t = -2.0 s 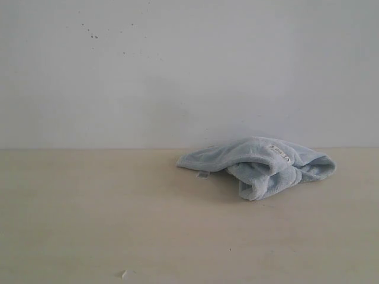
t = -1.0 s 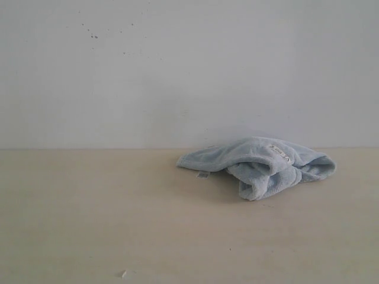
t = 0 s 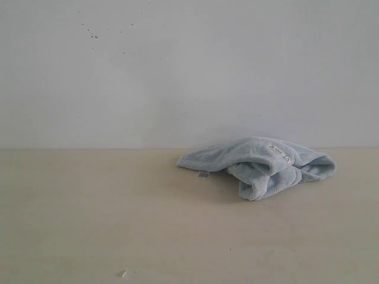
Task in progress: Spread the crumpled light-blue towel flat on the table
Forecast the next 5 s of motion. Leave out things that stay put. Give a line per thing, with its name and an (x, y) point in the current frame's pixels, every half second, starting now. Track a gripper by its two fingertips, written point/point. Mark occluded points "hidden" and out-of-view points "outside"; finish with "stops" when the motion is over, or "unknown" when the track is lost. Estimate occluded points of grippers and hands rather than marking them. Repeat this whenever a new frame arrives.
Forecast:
robot's left gripper: outside outside outside (96, 126)/(105, 126) (152, 141)/(171, 143) (177, 142)/(194, 143) (195, 152)/(210, 155) (187, 159)/(189, 160) (161, 150)/(163, 150) (96, 212)/(98, 212) (81, 190)/(84, 191)

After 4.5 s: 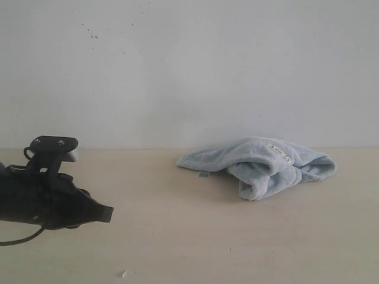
light-blue towel: (261, 164) (261, 164) (261, 164) (261, 164) (261, 164) (261, 164) (261, 164) (261, 164) (261, 164) (260, 166) (250, 170)
robot's left gripper: (96, 212)/(98, 212) (81, 190)/(84, 191) (77, 187)/(79, 187) (85, 193)/(87, 193) (70, 227)/(72, 227) (157, 150)/(160, 151) (177, 147)/(193, 147) (192, 147)/(208, 148) (192, 158)/(196, 158) (190, 169)/(191, 169) (175, 186)/(176, 186)

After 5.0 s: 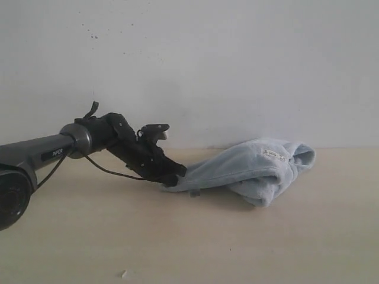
light-blue towel: (250, 170) (209, 181) (163, 198) (150, 208) (150, 208) (150, 208) (150, 208) (150, 208) (150, 208) (151, 206) (165, 193)
robot's left gripper: (175, 186)/(176, 186) (129, 203)/(130, 203) (83, 251)/(85, 252) (45, 276)/(47, 277) (58, 248)/(61, 249) (65, 274)/(90, 282) (68, 275)/(95, 281) (66, 261)/(94, 267) (71, 270)/(98, 277) (76, 276)/(88, 279) (89, 231)/(91, 232)

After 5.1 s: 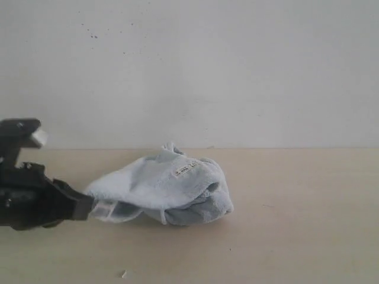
light-blue towel: (168, 189) (132, 192) (111, 182) (108, 209) (113, 234) (114, 237) (115, 240) (115, 243) (115, 243) (115, 244) (136, 246)
robot's left gripper: (86, 203)/(89, 204) (48, 98)/(50, 98) outside outside outside outside outside outside outside outside outside
robot's right gripper: outside outside outside outside (272, 232)/(272, 232) outside outside outside outside outside (143, 275)/(152, 267)

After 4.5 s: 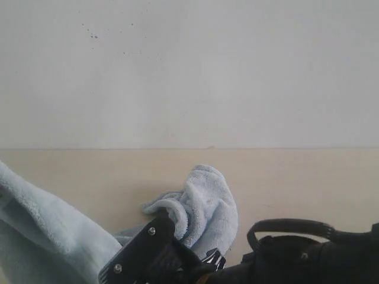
light-blue towel: (115, 244) (136, 246) (156, 248) (160, 248) (160, 248) (160, 248) (160, 248) (159, 248) (158, 247) (157, 246) (151, 248)
robot's left gripper: outside outside outside outside outside outside outside outside outside outside/(21, 252) (26, 229)/(54, 255)
robot's right gripper: outside (143, 275)/(152, 267) (128, 233)/(137, 226) (181, 270)/(189, 262) outside outside outside (154, 268)/(157, 266) (136, 262)/(139, 259) (127, 246)/(130, 243) (71, 249)/(75, 246)

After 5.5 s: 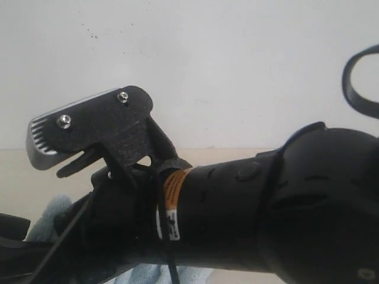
light-blue towel: (145, 247) (142, 247) (139, 247) (127, 243) (125, 243) (130, 243) (139, 245) (161, 253) (189, 264) (198, 271) (195, 278)
robot's left gripper: (27, 227)/(55, 253) (31, 231)/(59, 257) (44, 243)/(48, 247) (32, 243)/(34, 246) (19, 236)/(21, 239) (27, 241)/(29, 244) (36, 251)/(38, 254) (16, 250)/(18, 254) outside outside outside
robot's right gripper: (62, 223)/(66, 220) (38, 227)/(43, 224) (34, 235)/(39, 232) (99, 219)/(129, 198) (156, 192)/(171, 179) (147, 213)/(157, 196) (200, 180)/(201, 180) (265, 186)/(265, 186) (337, 138)/(337, 138) outside outside

